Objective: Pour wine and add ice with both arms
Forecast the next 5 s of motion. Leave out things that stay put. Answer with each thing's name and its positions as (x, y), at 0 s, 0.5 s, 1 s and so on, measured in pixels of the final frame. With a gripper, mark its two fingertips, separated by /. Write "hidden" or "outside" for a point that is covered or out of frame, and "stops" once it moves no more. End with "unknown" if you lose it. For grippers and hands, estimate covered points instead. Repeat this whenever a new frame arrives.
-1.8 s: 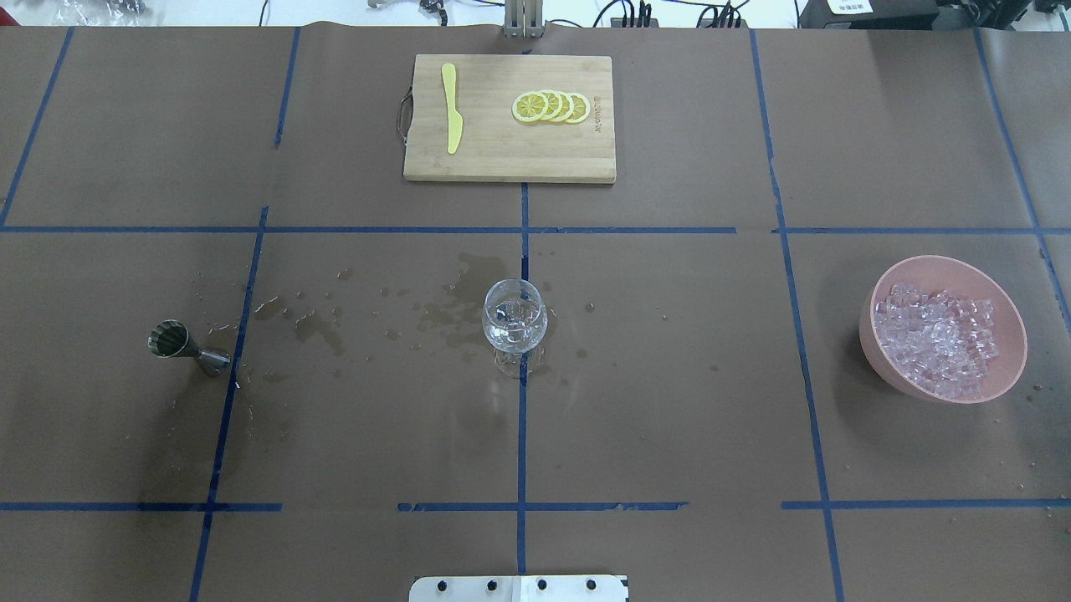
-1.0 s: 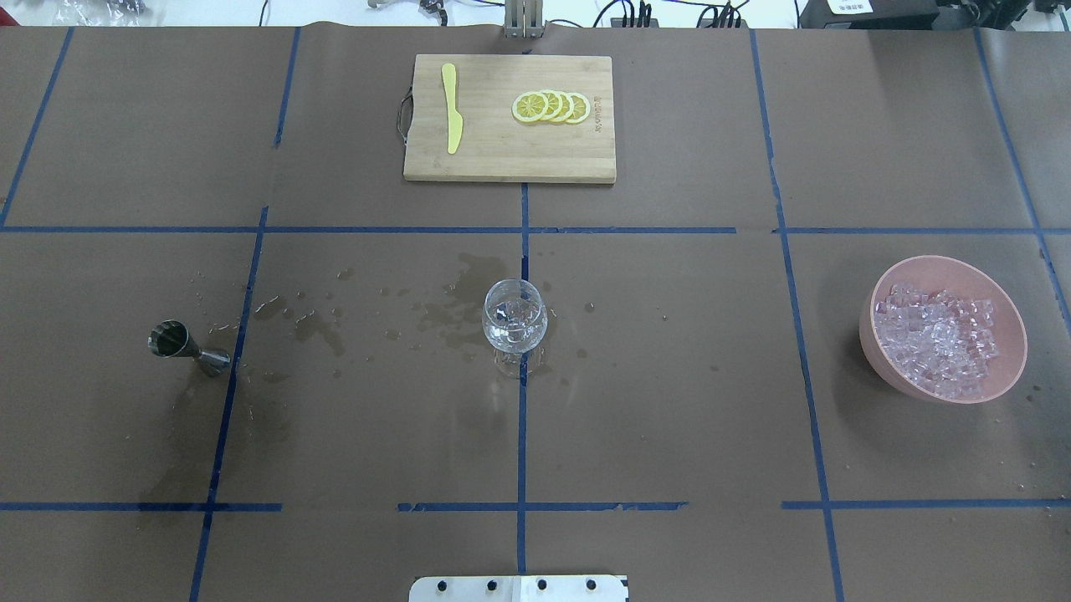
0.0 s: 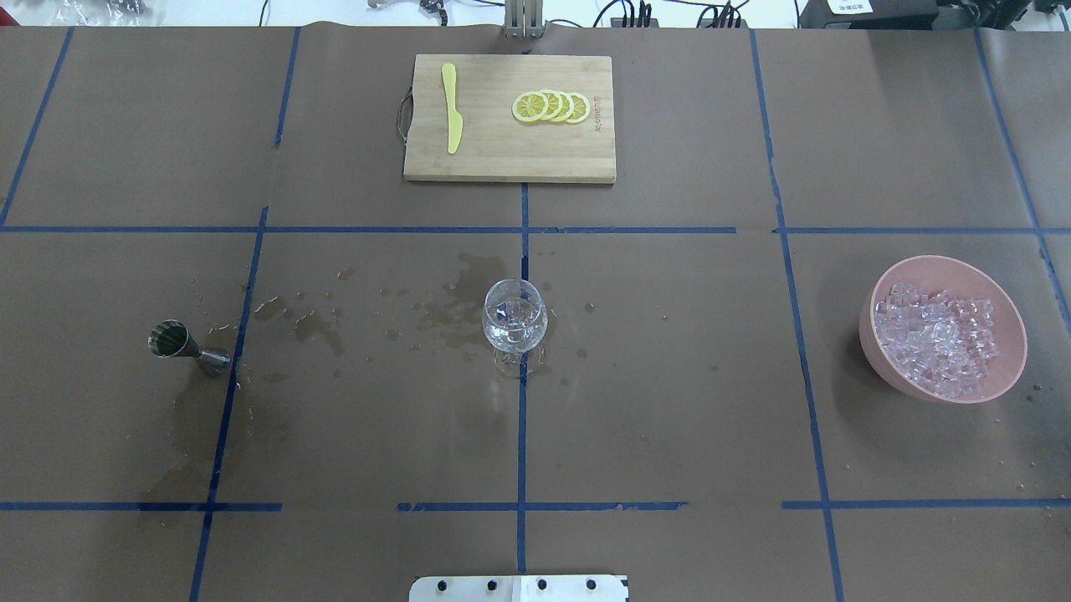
robot's left gripper: outside outside/(62, 285) (58, 345)/(134, 338) (85, 377)/(160, 367) (103, 406)/(177, 395) (125, 391)/(197, 383) (158, 383)/(226, 379) (163, 372)/(230, 367) (170, 351)/(236, 345) (170, 343)/(233, 335) (179, 339)/(226, 332)
robot's right gripper: outside outside outside outside outside outside outside outside (1068, 194)/outside (1057, 196)/outside (1051, 197)/outside

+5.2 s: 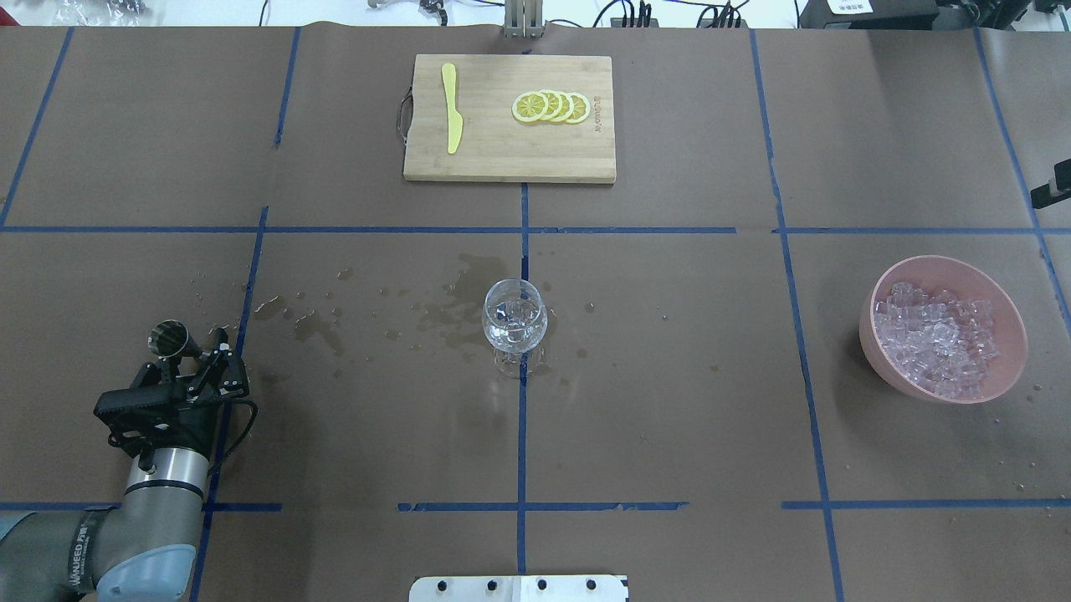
steel jigger: (189, 350) (189, 347) (189, 339) (192, 324) (192, 299) (196, 267) (221, 236) (276, 216) (333, 222) (393, 257) (433, 277)
robot's left gripper: (181, 337)/(223, 332) (190, 333)/(207, 331) (193, 328)/(208, 325) (201, 313)/(216, 310) (204, 289)/(220, 287) (198, 250)/(215, 249) (224, 215)/(242, 216) (285, 198)/(303, 200) (335, 202)/(354, 206) (392, 236)/(410, 242) (432, 262)/(449, 269)
robot's right gripper: (1048, 196)/outside (1044, 197)/outside (1043, 197)/outside (1043, 202)/outside (1017, 229)/outside (995, 247)/(1065, 250) (992, 248)/(1062, 250) (991, 248)/(1061, 250) (986, 250)/(1056, 252) stops

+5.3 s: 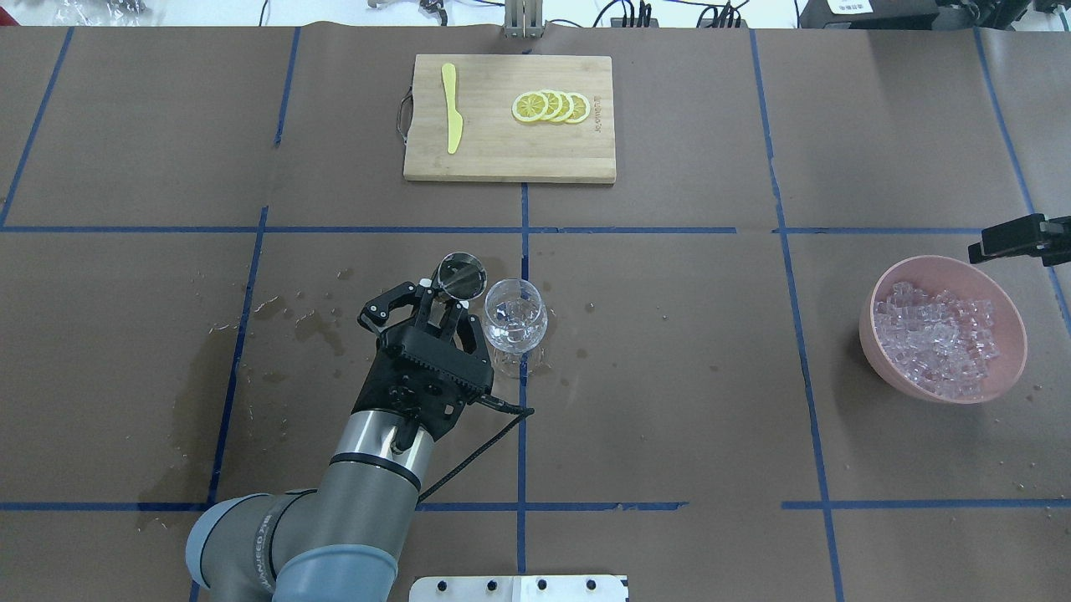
steel jigger: (458, 289) (456, 289) (453, 288) (449, 281) (442, 270) (437, 262) (442, 262) (447, 263) (450, 262) (450, 257) (440, 253)
robot's left gripper: (443, 266)/(459, 275) (445, 267)/(459, 278) (446, 264)/(458, 275) (442, 254)/(452, 266) (437, 240)/(445, 252) (435, 228)/(440, 241) (439, 231)/(443, 243) (446, 232)/(450, 245) (447, 231)/(451, 244) (447, 226)/(455, 239) (438, 228)/(451, 239)

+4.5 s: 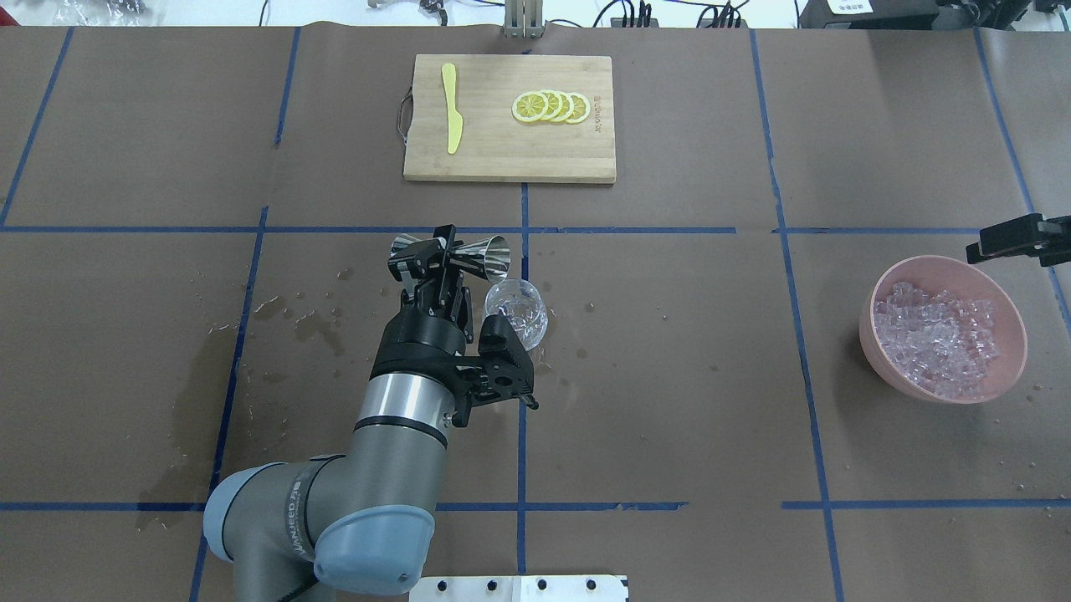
steel jigger: (450, 258) (440, 254) (430, 252) (418, 251) (406, 247) (396, 244) (390, 242) (386, 243) (378, 245) stops
robot's left gripper: (447, 226)/(455, 239) (439, 228)/(451, 240) (423, 225)/(440, 233) (419, 231)/(437, 237) (405, 230)/(423, 235) (395, 226)/(413, 231) (390, 226)/(408, 231) (386, 227)/(404, 232) (377, 230)/(395, 235) stops
robot's right gripper: (981, 252)/(1050, 254) (979, 249)/(1048, 251) (977, 248)/(1046, 250) (959, 267)/(1028, 266) (951, 302)/(1020, 298) (941, 321)/(1009, 316) (930, 334)/(995, 329) (921, 337)/(979, 332) (923, 336)/(968, 332) stops

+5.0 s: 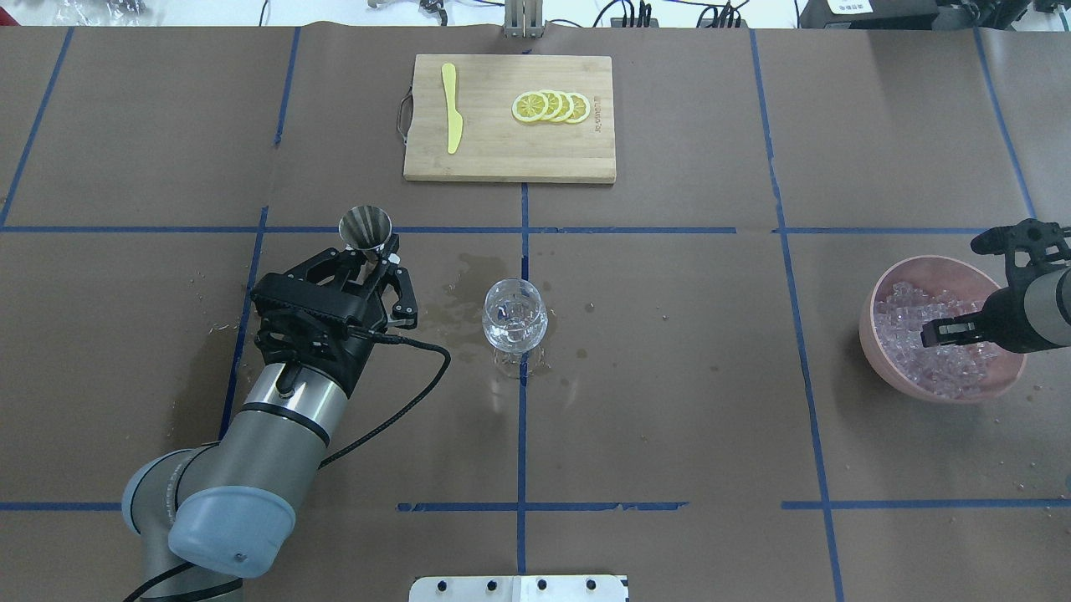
steel jigger: (377, 246) (377, 246) (366, 250) (313, 263) (246, 278) (204, 291) (187, 304) (181, 325) (178, 338) stops
clear ice cube: (930, 343) (936, 340) (949, 325) (960, 309) (968, 295) (969, 283) (967, 279) (965, 275) (962, 273) (961, 269) (951, 260)
robot's left gripper: (376, 231)/(394, 236) (376, 231)/(394, 236) (371, 234)/(389, 238) (332, 248)/(349, 251) (254, 264)/(270, 266) (213, 277)/(228, 278) (193, 287)/(208, 287) (185, 309)/(200, 309) (186, 324)/(201, 324) (186, 328)/(200, 328) (187, 332)/(202, 333)
robot's right gripper: (931, 336)/(965, 333) (940, 335)/(958, 333) (954, 318)/(973, 317) (965, 300)/(985, 299) (973, 285)/(992, 285) (973, 273)/(993, 273) (972, 268)/(991, 268) (968, 265)/(987, 265) (967, 262)/(986, 262) (965, 258)/(985, 258) (956, 249)/(975, 249)

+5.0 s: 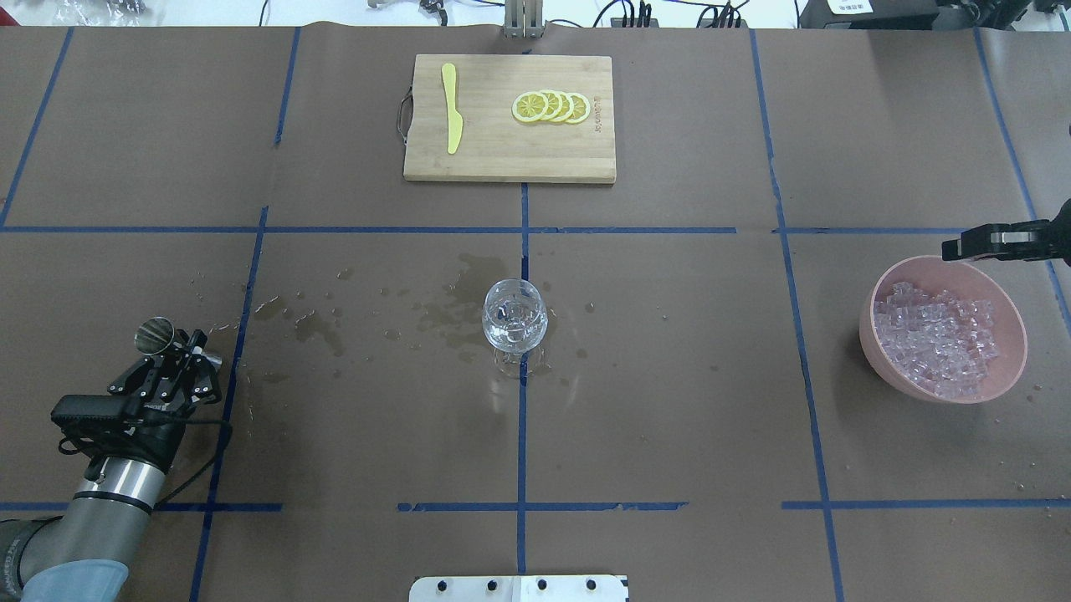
clear ice cube: (951, 259) (943, 256) (921, 244) (888, 226) (858, 213) (796, 214) (752, 221) (705, 228) (633, 241) (574, 269) (538, 283)
robot's left gripper: (188, 333)/(202, 333) (189, 336)/(209, 336) (181, 337)/(217, 337) (165, 342)/(229, 344) (161, 351)/(224, 355) (162, 367)/(225, 373) (150, 385)/(214, 394) (133, 418)/(201, 430) (119, 455)/(188, 470) (104, 479)/(177, 496) (92, 486)/(168, 504)
robot's right gripper: (955, 248)/(974, 248) (947, 243)/(965, 244) (921, 233)/(939, 235) (884, 211)/(901, 215) (855, 197)/(872, 202) (791, 198)/(808, 204) (742, 209)/(759, 214) (696, 214)/(714, 219) (625, 226)/(644, 230) (559, 261)/(580, 264) (526, 271)/(547, 273)

